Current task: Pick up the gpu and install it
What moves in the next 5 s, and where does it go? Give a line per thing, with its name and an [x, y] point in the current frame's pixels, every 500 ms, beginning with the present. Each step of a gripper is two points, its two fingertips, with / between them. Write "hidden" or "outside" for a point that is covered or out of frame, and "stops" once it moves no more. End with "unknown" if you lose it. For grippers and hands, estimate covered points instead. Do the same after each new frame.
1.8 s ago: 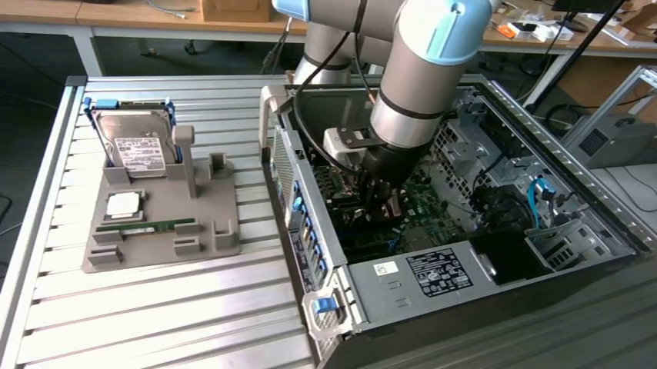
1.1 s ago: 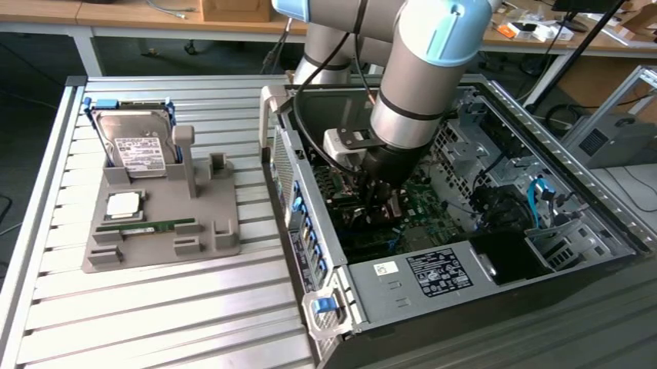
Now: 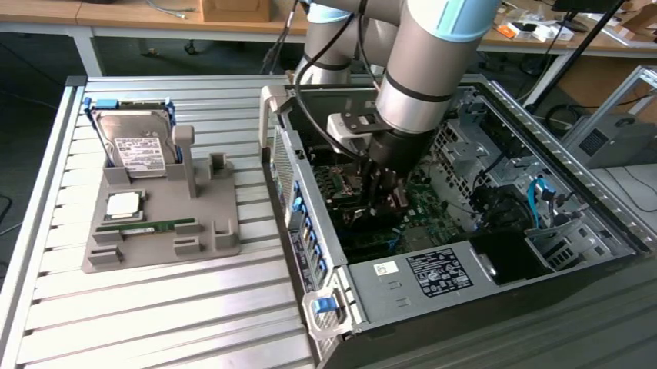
gripper: [363, 206]/[369, 218] [365, 201]/[371, 214] [366, 193]/[372, 205] [371, 198]/[371, 199] [385, 197]/[385, 197] [396, 196]/[397, 196] [403, 195]/[404, 195] [404, 195]/[404, 195] [404, 195]/[404, 195] [402, 195]/[402, 195] [392, 197]/[392, 197]

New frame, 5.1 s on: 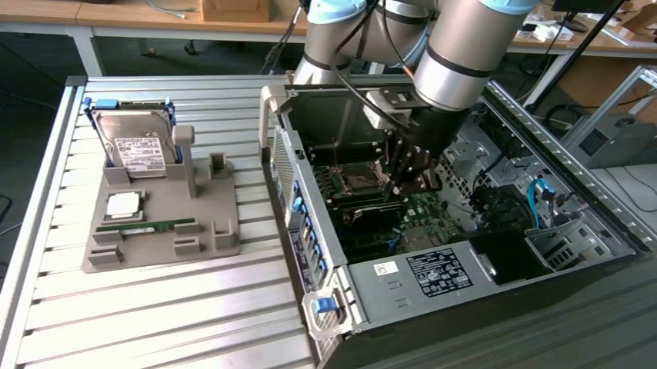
gripper: [390, 197]/[390, 198] [377, 200]/[378, 200] [365, 203]/[365, 204] [358, 205]/[358, 205] [350, 206]/[351, 206] [349, 207]/[349, 207] [348, 207]/[348, 207] stops

